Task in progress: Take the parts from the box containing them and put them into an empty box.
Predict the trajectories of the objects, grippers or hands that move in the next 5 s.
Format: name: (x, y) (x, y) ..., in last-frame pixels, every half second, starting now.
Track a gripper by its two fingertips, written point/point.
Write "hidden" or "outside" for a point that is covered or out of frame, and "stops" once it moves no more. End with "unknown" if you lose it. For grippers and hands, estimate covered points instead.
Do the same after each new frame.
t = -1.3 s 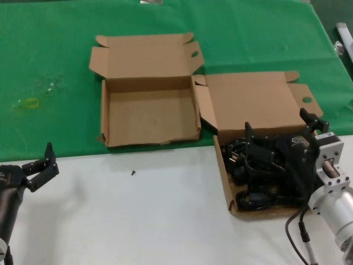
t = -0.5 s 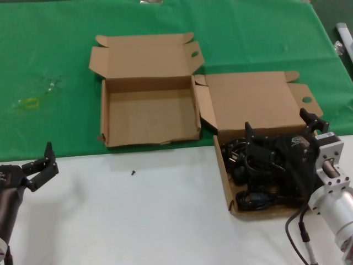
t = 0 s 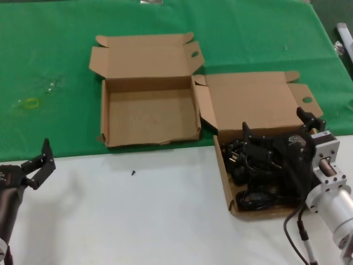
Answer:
black bundled power cord: (274, 171) (274, 171) (274, 171) (274, 171) (274, 171) (274, 171) (274, 166) (275, 158) (271, 132) (243, 105) (195, 97)
robot's left gripper: outside/(46, 142) (1, 141)/(39, 139) (13, 138)/(29, 137) (19, 137)/(24, 137) stops
robot's right gripper: (247, 126)/(299, 112) (251, 122)/(301, 95) (259, 151)/(287, 97) (292, 186)/(293, 127) (296, 189)/(294, 135) (292, 187)/(290, 140) (287, 177)/(287, 152) (287, 168)/(287, 156) (286, 135)/(286, 127) (252, 109)/(253, 101) (201, 103)/(201, 96)

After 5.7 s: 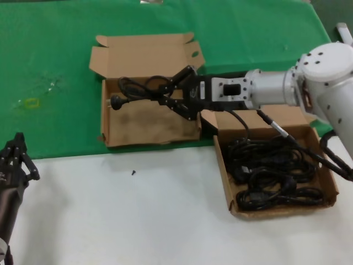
black bundled power cord: (152, 93) (155, 97) (157, 103) (157, 106) stops
robot's left gripper: (19, 137)/(23, 137) (19, 137)/(23, 137) (19, 137)/(23, 137) (19, 137)/(23, 137) (18, 137)/(24, 137) (13, 138)/(29, 137) (0, 142)/(40, 139) outside/(47, 142) outside/(50, 144) stops
robot's right gripper: (157, 98)/(157, 92) (159, 99)/(159, 93) (160, 102)/(160, 89) (165, 104)/(165, 78) (176, 110)/(178, 64) (177, 116)/(187, 67) (183, 120)/(205, 75) (196, 122)/(230, 85) (217, 124)/(260, 97) (244, 126)/(296, 111) (249, 126)/(301, 113)

